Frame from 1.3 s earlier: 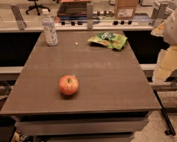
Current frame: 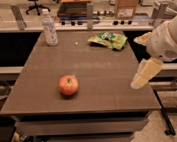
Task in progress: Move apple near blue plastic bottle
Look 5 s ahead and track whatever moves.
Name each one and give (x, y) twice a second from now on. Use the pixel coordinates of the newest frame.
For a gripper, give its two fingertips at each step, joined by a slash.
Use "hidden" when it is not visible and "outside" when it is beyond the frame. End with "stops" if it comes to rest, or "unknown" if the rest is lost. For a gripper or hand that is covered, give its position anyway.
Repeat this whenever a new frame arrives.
red apple: (69, 85) (69, 85) (69, 85) (69, 85) (69, 85) (69, 85) (67, 85) (67, 85) (66, 86) (65, 74) (66, 61)
robot gripper with yellow fingers: (134, 87)/(134, 40) (117, 94)/(117, 49) (101, 99)/(103, 56) (88, 103)/(91, 62) (78, 103)/(82, 64) (68, 102)/(73, 68) (61, 95)/(64, 75) (61, 95)/(63, 76) (60, 95)/(62, 77) (59, 82)/(62, 65) (59, 67)/(63, 53)

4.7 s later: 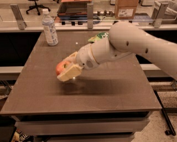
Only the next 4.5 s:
red apple: (65, 70) (66, 56) (67, 42) (66, 40) (64, 41) (64, 44) stops
robot gripper with yellow fingers: (59, 78)/(62, 61) (59, 62)/(64, 48) (60, 46)/(65, 35) (59, 43)/(64, 34) (58, 44)/(63, 35) (57, 46)/(63, 38) (57, 46)/(63, 38) (57, 46)/(63, 38) (57, 47)/(63, 38) (53, 53)/(62, 39)

